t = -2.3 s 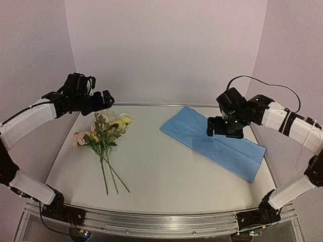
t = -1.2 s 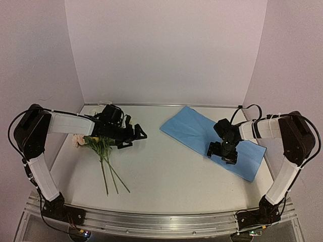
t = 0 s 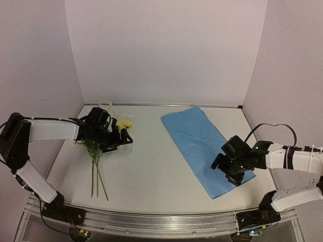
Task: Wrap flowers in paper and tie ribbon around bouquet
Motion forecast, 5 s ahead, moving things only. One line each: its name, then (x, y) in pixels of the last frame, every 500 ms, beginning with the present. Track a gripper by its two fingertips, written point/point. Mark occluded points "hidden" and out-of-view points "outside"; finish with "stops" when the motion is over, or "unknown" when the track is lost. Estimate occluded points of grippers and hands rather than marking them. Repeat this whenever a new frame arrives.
blue wrapping paper: (207, 151) (207, 151) (207, 151) (207, 151) (204, 149) (203, 149) (203, 148) (203, 148) (202, 147) (200, 146) (192, 149)
left gripper: (133, 142)/(117, 149) (151, 138)/(136, 144) (171, 134)/(157, 139) (188, 130)/(175, 135) (185, 128)/(172, 133) (184, 127)/(171, 133) (184, 127)/(171, 133) (183, 127)/(171, 133) (181, 126)/(168, 133) (175, 124)/(164, 134) (167, 114)/(158, 129)
right gripper: (212, 168)/(229, 180) (218, 170)/(232, 184) (224, 172)/(236, 188) (231, 172)/(240, 190) (232, 168)/(241, 186) (231, 164)/(239, 182) (229, 160)/(237, 179) (231, 160)/(236, 174) (229, 158)/(233, 166) (225, 152)/(227, 156) (193, 153)/(196, 158)

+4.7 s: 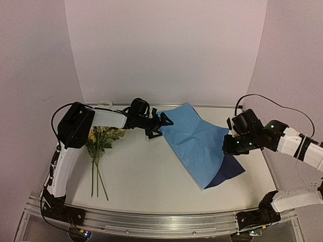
blue wrapping paper: (199, 146) (189, 151) (187, 154) (185, 153) (181, 153) (174, 154) (167, 155) (168, 157) (175, 158) (179, 154) (183, 151)
left gripper: (173, 124)/(162, 135) (164, 111)/(156, 127) (162, 111)/(153, 127) (163, 115)/(152, 127) (156, 122)/(145, 131) (141, 133)/(132, 139) (126, 145)/(118, 147) (124, 154)/(118, 155) (131, 162)/(125, 164) (151, 164)/(145, 165) (171, 165)/(165, 165)
right gripper: (223, 150)/(225, 153) (182, 156)/(186, 162) (167, 174)/(171, 177) (162, 180)/(166, 182) (165, 179)/(171, 181) (176, 172)/(185, 172) (187, 164)/(200, 164) (196, 164)/(210, 164) (203, 168)/(217, 168) (206, 155)/(223, 156) (210, 142)/(228, 144)

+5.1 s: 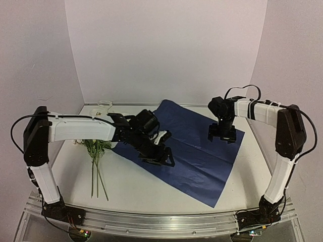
blue wrapping paper: (183, 151) (183, 151) (184, 153) (186, 156) (186, 157) (186, 158) (186, 158) (186, 159) (182, 158) (179, 155) (182, 153)
left gripper: (174, 165)/(168, 165) (155, 138)/(151, 140) (159, 150)/(155, 152) (161, 160)/(157, 161) (154, 151)/(149, 152) (147, 142)/(142, 143) (143, 141)/(138, 142) (138, 143)/(136, 144) (129, 145)/(127, 147) (128, 143)/(127, 145) (132, 145)/(131, 147)
right gripper: (210, 141)/(229, 143) (219, 161)/(237, 165) (218, 158)/(234, 163) (217, 149)/(232, 155) (218, 155)/(234, 163) (218, 160)/(237, 170) (219, 162)/(237, 173) (219, 163)/(237, 174) (222, 161)/(238, 173) (231, 165)/(245, 178) (233, 158)/(243, 171)

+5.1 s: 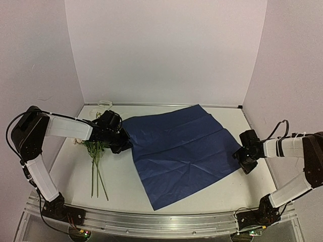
blue wrapping paper: (182, 153) (185, 156) (187, 158) (186, 157) (185, 156) stops
bunch of flowers: (99, 141) (99, 141) (99, 141) (99, 141) (99, 141) (99, 141) (100, 141) (101, 141) (99, 136) (100, 113) (128, 93)
left gripper: (133, 145)/(131, 147) (140, 161)/(139, 163) (140, 171)/(139, 173) (138, 164)/(133, 170) (136, 157)/(128, 167) (131, 149)/(119, 163) (104, 141)/(89, 155) (106, 153)/(91, 160) (100, 152)/(97, 154) (100, 131)/(97, 133) (125, 111)/(122, 113)
right gripper: (234, 157)/(243, 170) (236, 150)/(244, 157) (224, 151)/(234, 157) (217, 154)/(227, 159) (209, 157)/(220, 160) (201, 158)/(213, 160) (192, 139)/(210, 146) (191, 141)/(209, 148) (191, 146)/(209, 153) (192, 148)/(210, 154) (197, 148)/(215, 154)

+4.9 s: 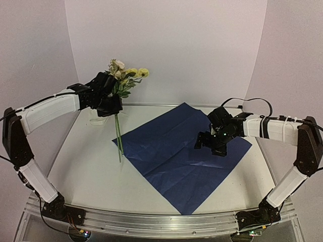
blue wrapping paper: (184, 155) (184, 155) (184, 155) (184, 155) (184, 155) (184, 155) (183, 155) (182, 156) (180, 157) (176, 159) (173, 160)
bunch of flowers: (123, 92) (163, 99) (182, 106) (188, 112) (192, 121) (190, 122) (189, 122) (187, 123) (185, 123) (180, 125) (176, 127)
left gripper: (120, 111)/(117, 113) (159, 114)/(156, 115) (178, 118)/(176, 120) (186, 119)/(181, 123) (176, 122)/(167, 128) (145, 129)/(134, 137) (121, 135)/(111, 144) (118, 141)/(113, 146) (115, 146)/(114, 148) (110, 149)/(109, 151) (106, 151)/(104, 153)
right gripper: (195, 148)/(213, 154) (208, 149)/(226, 154) (215, 151)/(232, 156) (215, 155)/(232, 158) (213, 155)/(229, 158) (209, 153)/(226, 155) (205, 151)/(223, 153) (201, 149)/(218, 150) (196, 147)/(213, 148) (183, 148)/(197, 147) (173, 149)/(183, 147)

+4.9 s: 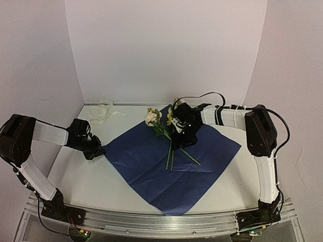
bunch of flowers: (176, 127) (175, 127) (176, 126) (178, 124) (181, 124) stops
right gripper: (173, 149)/(183, 147) (175, 152)/(184, 149) (178, 152)/(183, 150) (176, 144)/(180, 143) (177, 144)/(181, 144) (178, 144)/(182, 144) (176, 148)/(181, 148) (176, 149)/(186, 150) (181, 162)/(192, 167) (186, 176)/(199, 183) (190, 188)/(205, 199)

